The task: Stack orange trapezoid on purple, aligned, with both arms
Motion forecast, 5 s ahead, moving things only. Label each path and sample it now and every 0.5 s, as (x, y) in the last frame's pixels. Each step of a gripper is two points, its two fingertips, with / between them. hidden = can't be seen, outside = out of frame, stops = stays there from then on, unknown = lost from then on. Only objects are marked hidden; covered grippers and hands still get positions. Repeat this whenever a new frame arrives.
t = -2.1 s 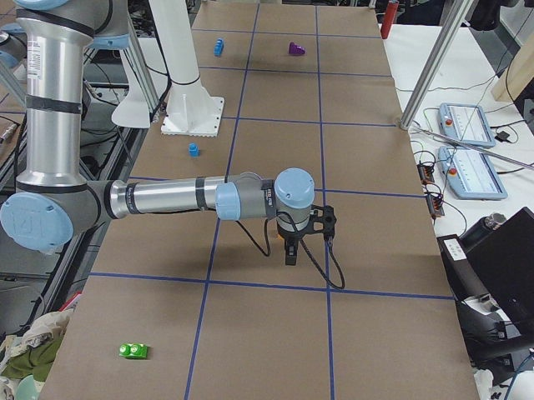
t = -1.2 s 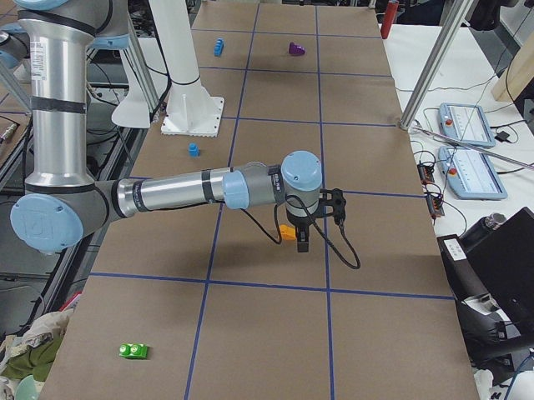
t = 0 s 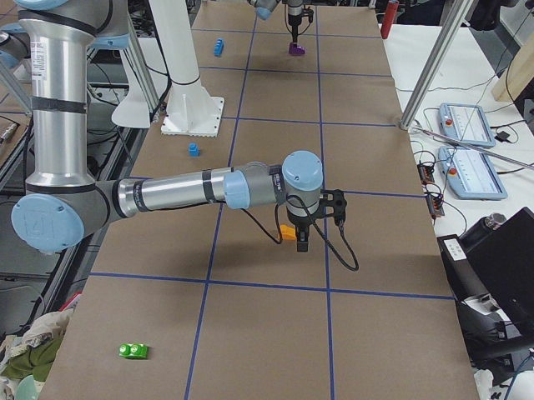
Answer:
purple trapezoid block: (296, 49) (296, 49) (301, 51) (306, 53) (308, 61) (308, 77) (311, 95) (313, 112) (314, 120) stops
robot's left gripper: (294, 40)/(294, 49) (295, 45)/(295, 51) (294, 49)/(293, 52) (301, 46)/(301, 49) (306, 66)/(305, 70) (310, 90)/(306, 93) (315, 113)/(310, 117) (314, 116)/(310, 120) (312, 117)/(307, 122) (324, 106)/(313, 115) (333, 82)/(323, 92)
robot's right gripper: (302, 218)/(302, 246) (303, 217)/(303, 245) (304, 215)/(304, 244) (304, 216)/(304, 244) (304, 215)/(304, 244) (306, 215)/(305, 243) (311, 209)/(309, 237) (311, 210)/(309, 238) (311, 210)/(309, 238) (311, 206)/(309, 233) (304, 200)/(302, 223)

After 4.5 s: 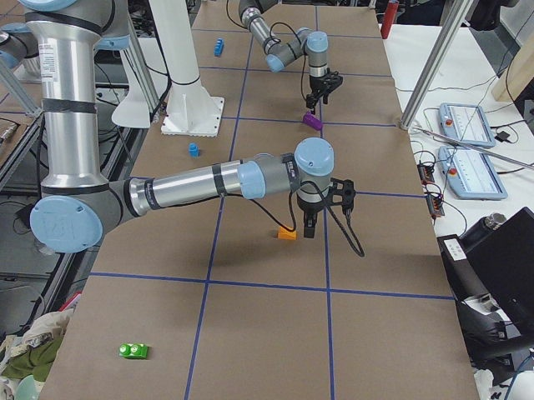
orange trapezoid block: (287, 233) (287, 233) (287, 233) (287, 233) (287, 233) (287, 232) (292, 219) (298, 202) (318, 153) (328, 114) (321, 105)
robot's left gripper: (325, 105)/(313, 114) (333, 80)/(323, 90) (335, 65)/(326, 75) (335, 63)/(327, 73) (335, 63)/(327, 73) (335, 64)/(326, 74) (334, 64)/(326, 74) (335, 63)/(327, 73) (335, 48)/(327, 58) (327, 30)/(320, 39) (324, 18)/(317, 27)
robot's right gripper: (311, 205)/(309, 232) (303, 200)/(301, 223) (290, 207)/(290, 229) (286, 219)/(286, 240) (286, 221)/(287, 242) (286, 223)/(287, 240) (285, 227)/(285, 235) (296, 201)/(295, 209) (317, 146)/(315, 153) (327, 107)/(324, 112) (318, 99)/(314, 103)

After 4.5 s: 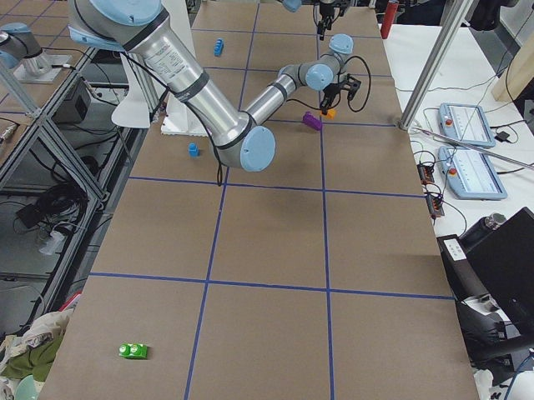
orange trapezoid block: (329, 112) (320, 104) (317, 103) (316, 106) (315, 108) (314, 108) (313, 109) (312, 111) stops
robot's left gripper: (327, 29)/(320, 38) (324, 18)/(316, 26) stops
robot's right gripper: (327, 106)/(323, 111) (318, 99)/(314, 103) (316, 103)/(311, 107) (314, 106)/(310, 110) (316, 107)/(311, 110) (314, 107)/(309, 111) (314, 108)/(309, 111) (313, 110)/(309, 113) (311, 113)/(307, 117) (310, 114)/(305, 117) (313, 110)/(305, 115)

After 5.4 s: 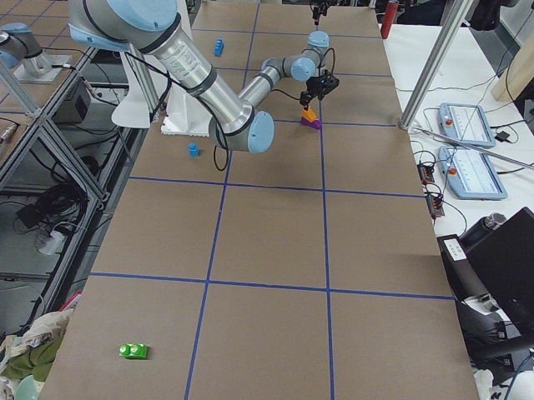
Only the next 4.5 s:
robot's left gripper: (323, 18)/(316, 26) (325, 12)/(317, 21) outside/(313, 4) outside outside stops
robot's right gripper: (319, 100)/(306, 110) (326, 91)/(315, 104) (328, 148)/(325, 167) (308, 212)/(307, 237) (289, 241)/(288, 269) (286, 244)/(283, 273) (285, 248)/(281, 277) stops

